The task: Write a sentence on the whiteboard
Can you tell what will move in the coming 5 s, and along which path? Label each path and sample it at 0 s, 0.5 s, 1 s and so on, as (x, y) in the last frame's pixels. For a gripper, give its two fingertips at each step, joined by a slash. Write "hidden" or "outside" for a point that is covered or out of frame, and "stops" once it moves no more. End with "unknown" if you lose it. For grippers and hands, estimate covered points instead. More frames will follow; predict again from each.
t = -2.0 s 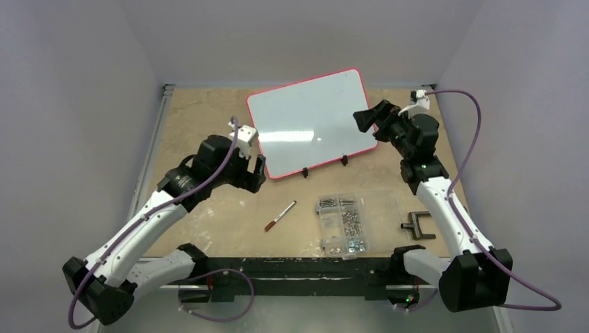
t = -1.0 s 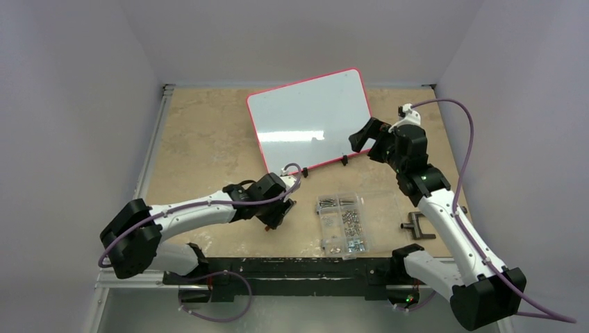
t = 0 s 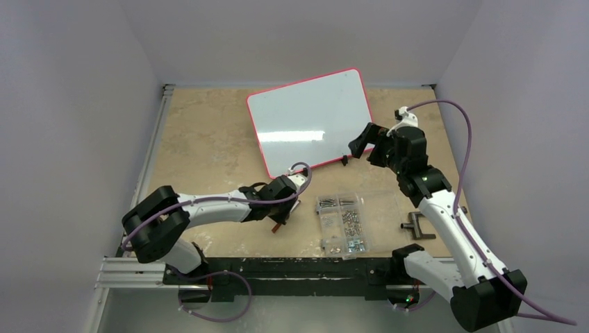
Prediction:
white marker pen: (287, 216) (295, 200) (302, 184) (310, 177) hidden (311, 174) (311, 174) (311, 174) hidden hidden hidden
robot's left gripper: (287, 215)/(288, 216) (297, 190)/(298, 191) (298, 185)/(298, 186) (304, 181)/(305, 183) (304, 175)/(307, 183) (283, 170)/(293, 194) (293, 181)/(295, 185) stops
robot's right gripper: (350, 143)/(375, 150) (327, 161)/(342, 158) (321, 172)/(326, 166) (309, 176)/(311, 173) (306, 175)/(307, 175) (309, 168)/(309, 167) (309, 169)/(310, 168) (307, 173)/(310, 169) (305, 170)/(308, 168) (302, 173)/(303, 172) (302, 175)/(303, 174)

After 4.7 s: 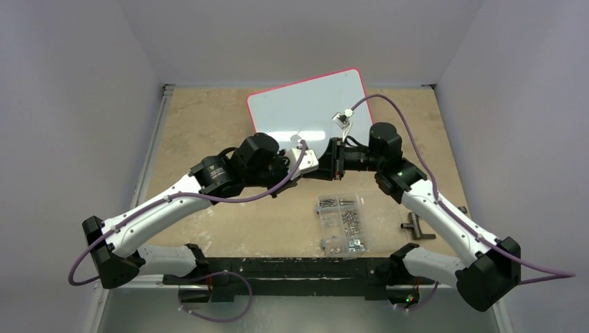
robot's left gripper: (296, 180)/(297, 183) (295, 182)/(296, 185) (293, 180)/(295, 183) (297, 174)/(298, 178) (302, 174)/(304, 177) (288, 177)/(289, 180) (265, 192)/(268, 194) (242, 213)/(246, 214) (235, 217)/(247, 216) (230, 193)/(253, 193) (241, 131)/(264, 136)
robot's right gripper: (302, 174)/(303, 173) (302, 176)/(303, 175) (302, 174)/(303, 173) (309, 171)/(310, 171) (316, 171)/(317, 171) (331, 169)/(332, 169) (335, 167)/(336, 167) (336, 169)/(338, 169) stops

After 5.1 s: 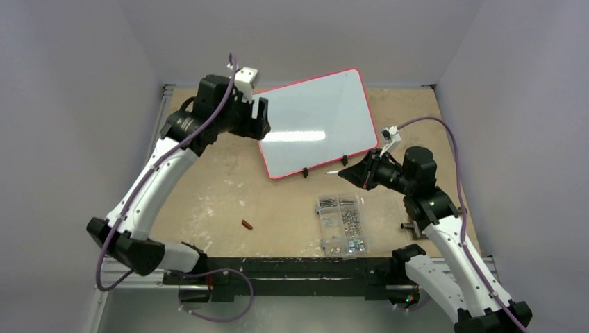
white marker pen: (345, 171) (347, 175) (348, 178) (346, 175) (344, 174) (344, 176) (345, 177) (343, 177) (328, 168) (307, 148) (297, 131)
red-framed whiteboard: (313, 122) (313, 122) (313, 122) (313, 122) (313, 122) (313, 123) (315, 124) (320, 129) (324, 136) stops
robot's left gripper: (247, 121)/(269, 127) (273, 80)/(288, 88) (264, 86)/(276, 91) (263, 84)/(274, 88) (270, 89)/(276, 90) (272, 90)/(277, 92) (280, 95)/(283, 96) (286, 100)/(287, 100) (293, 110)/(293, 110) stops
robot's right gripper: (340, 171)/(342, 171) (343, 176)/(344, 176) (343, 179)/(345, 178) (341, 174)/(342, 174) (340, 175)/(341, 175) (340, 176)/(341, 176) (340, 176)/(342, 176) (340, 177)/(341, 177) (323, 172)/(325, 172) (298, 137)/(300, 136) (290, 128)/(292, 127)

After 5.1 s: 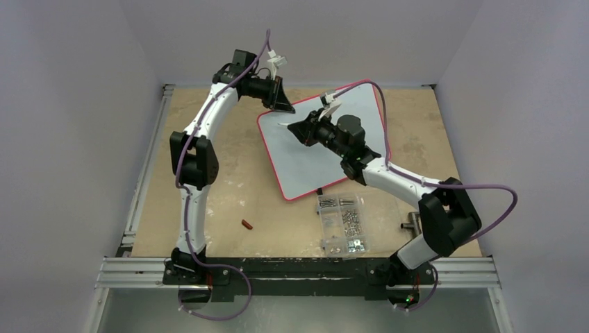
white marker pen: (295, 128) (294, 125) (293, 123) (288, 127) (293, 140) (295, 140) (302, 132) (317, 137) (321, 141) stops
robot's right gripper: (290, 125)/(292, 124) (288, 121)/(290, 121) (287, 120)/(289, 119) (282, 124)/(284, 123) (287, 138)/(289, 137) (290, 137)/(292, 136) (296, 128)/(298, 128) (311, 133)/(313, 132) (317, 140)/(320, 139) stops

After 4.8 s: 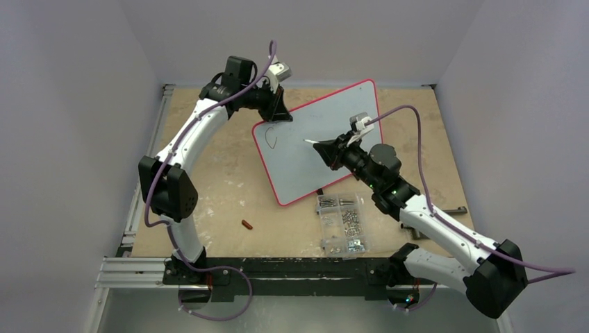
white marker pen: (321, 145) (321, 145) (320, 144) (314, 142) (306, 138) (299, 135) (297, 136) (300, 138) (303, 140) (300, 134) (298, 134)
robot's right gripper: (316, 143)/(318, 142) (316, 144)/(318, 143) (316, 142)/(318, 141) (311, 144)/(314, 143) (300, 134)/(302, 133) (294, 132)/(295, 131) (293, 133)/(295, 132) (296, 141)/(298, 140) (298, 137)/(300, 136) (295, 129)/(297, 128) (292, 131)/(294, 129)

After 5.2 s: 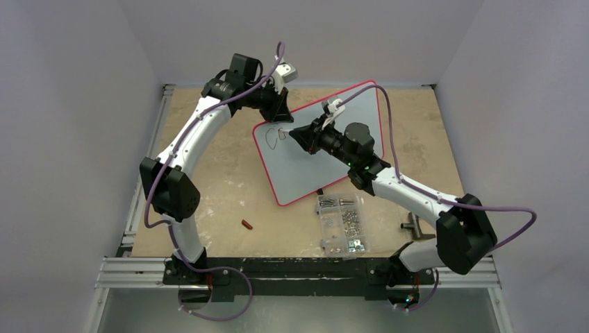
white marker pen: (297, 134) (303, 133) (305, 134) (304, 134) (303, 133) (302, 133) (306, 139) (310, 139) (309, 130) (310, 134) (313, 140)
robot's right gripper: (292, 131)/(294, 129) (298, 131)/(299, 129) (299, 131)/(302, 130) (299, 132)/(301, 130) (297, 129)/(299, 127) (297, 128)/(299, 127) (301, 136)/(303, 135) (305, 137)/(307, 136) (303, 125)/(305, 124) (305, 130)/(307, 129) (307, 137)/(310, 136)

